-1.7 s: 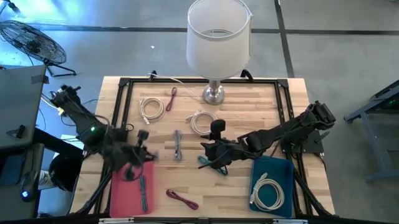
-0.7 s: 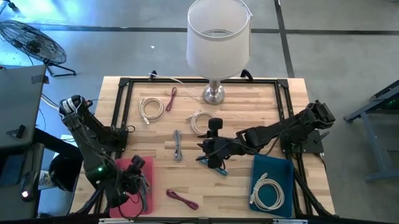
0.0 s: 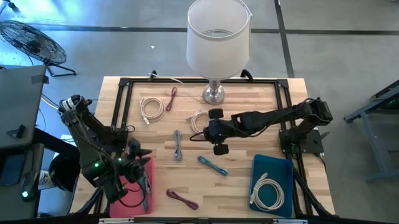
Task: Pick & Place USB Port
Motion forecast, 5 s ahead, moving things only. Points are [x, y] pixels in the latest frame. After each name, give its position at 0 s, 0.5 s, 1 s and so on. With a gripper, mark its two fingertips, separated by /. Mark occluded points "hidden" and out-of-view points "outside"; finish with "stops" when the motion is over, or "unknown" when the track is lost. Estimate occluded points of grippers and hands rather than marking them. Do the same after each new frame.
white coiled cable: [203, 123] [203, 123] [203, 123] [203, 123] [206, 121] [210, 122] [222, 134] [248, 153] [265, 167] [270, 179] [270, 185]
robot's left gripper: [152, 151]/[151, 157] [154, 135]/[154, 141] [155, 130]/[155, 136] [155, 131]/[155, 137] [154, 132]/[155, 138] [154, 132]/[154, 139] [152, 132]/[152, 138] [153, 130]/[153, 136] [154, 129]/[154, 135] [154, 131]/[154, 137] [154, 133]/[154, 139]
robot's right gripper: [206, 136]/[205, 130] [207, 134]/[207, 129] [208, 133]/[207, 128] [210, 136]/[209, 132] [210, 132]/[210, 131] [211, 134]/[211, 134] [223, 151]/[224, 151] [244, 166]/[244, 166] [265, 180]/[265, 179] [268, 194]/[268, 193] [265, 194]/[269, 188]

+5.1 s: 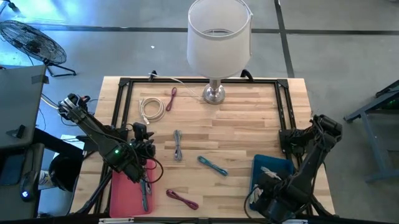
teal bundled cable: [213, 166] [213, 166] [213, 166] [213, 166] [213, 166] [212, 166] [211, 166] [210, 164] [211, 154] [210, 148] [205, 147]
robot's left gripper: [154, 133]/[154, 139] [155, 134]/[155, 141] [156, 133]/[155, 140] [156, 133]/[155, 140] [156, 134]/[156, 140] [157, 134]/[156, 140] [159, 134]/[159, 140] [162, 132]/[163, 137] [161, 121]/[161, 127] [168, 114]/[168, 121] [178, 123]/[177, 131]
robot's right gripper: [264, 193]/[269, 188] [243, 175]/[246, 167] [222, 174]/[223, 166] [220, 173]/[221, 166] [219, 175]/[220, 168] [219, 172]/[220, 166] [220, 168]/[220, 167] [220, 164]/[220, 164] [221, 155]/[221, 154] [216, 151]/[216, 150] [215, 144]/[215, 143]

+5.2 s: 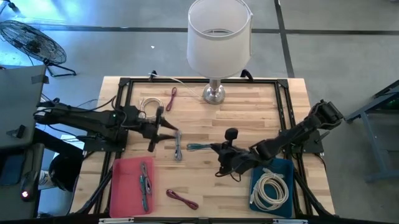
teal bundled cable: [203, 147] [196, 147] [193, 147] [192, 148] [191, 146] [191, 144] [182, 142] [167, 141] [153, 146] [140, 161] [133, 173]
robot's left gripper: [178, 131]/[177, 138] [182, 134]/[180, 141] [188, 142]/[185, 149] [191, 144]/[188, 151] [191, 145]/[188, 151] [192, 142]/[189, 148] [191, 144]/[191, 145] [172, 130]/[172, 131] [156, 146]/[156, 147] [148, 161]/[148, 162] [134, 172]/[134, 173]
robot's right gripper: [210, 146]/[210, 145] [203, 145]/[203, 145] [200, 145]/[200, 145] [200, 146]/[200, 145] [199, 142]/[199, 142] [198, 139]/[198, 138] [198, 140]/[198, 137] [200, 139]/[201, 131] stops

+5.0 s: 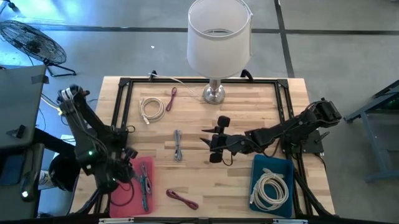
teal bundled cable: [133, 173] [140, 177] [143, 177] stops
white coiled cable: [152, 110] [152, 110] [152, 110] [152, 110] [152, 110] [152, 110] [152, 110] [152, 110] [152, 110] [156, 109] [165, 107]
robot's left gripper: [134, 172]/[134, 173] [137, 172]/[134, 176] [141, 160]/[138, 165] [145, 135]/[144, 140] [150, 121]/[148, 128] [151, 107]/[151, 117] [152, 110]/[153, 119] [155, 113]/[156, 121] [154, 115]/[154, 118] [151, 119]/[151, 119] [163, 116]/[163, 116]
robot's right gripper: [200, 138]/[202, 132] [200, 141]/[201, 134] [199, 144]/[200, 138] [199, 144]/[200, 137] [201, 145]/[201, 138] [203, 146]/[203, 140] [204, 147]/[204, 141] [203, 147]/[204, 141] [203, 147]/[204, 141] [204, 156]/[203, 150] [210, 149]/[211, 145]

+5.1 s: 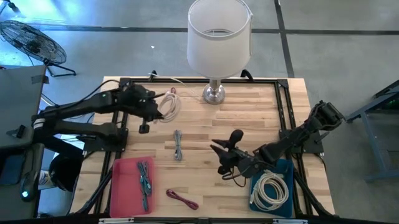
white coiled cable: [168, 107] [182, 132] [191, 152] [191, 153] [192, 155] [193, 155] [195, 152] [200, 151] [214, 148] [230, 177] [238, 182]
robot's left gripper: [164, 117]/[164, 117] [173, 143]/[173, 143] [179, 161]/[179, 162] [179, 163]/[178, 164] [179, 164]/[179, 164] [182, 165]/[182, 166] [184, 162]/[184, 163] [187, 157]/[184, 162] [185, 151]/[181, 160] [181, 152]/[177, 160] [181, 152]/[176, 161]
robot's right gripper: [211, 146]/[212, 142] [207, 151]/[209, 142] [203, 152]/[205, 141] [203, 154]/[205, 142] [200, 153]/[202, 141] [199, 149]/[199, 141] [200, 143]/[201, 141] [201, 144]/[201, 142] [223, 141]/[224, 140] [242, 169]/[242, 167] [246, 171]/[246, 169]

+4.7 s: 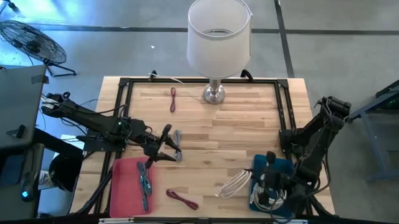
white coiled cable: [234, 184] [240, 180] [252, 180] [260, 186] [263, 187] [266, 187] stops
robot's left gripper: [181, 152]/[177, 161] [181, 152]/[177, 161] [181, 152]/[176, 161] [181, 152]/[176, 161] [182, 151]/[177, 159] [182, 148]/[178, 157] [168, 126]/[165, 134] [163, 116]/[160, 124] [162, 121]/[158, 127] [167, 141]/[162, 143] [172, 138]/[167, 140]
robot's right gripper: [243, 172]/[244, 171] [248, 171]/[248, 170] [258, 173]/[258, 171] [275, 178]/[276, 177] [279, 179]/[281, 177] [277, 181]/[284, 175] [267, 172]/[272, 166] [251, 164]/[254, 157] [225, 165]/[226, 158] stops

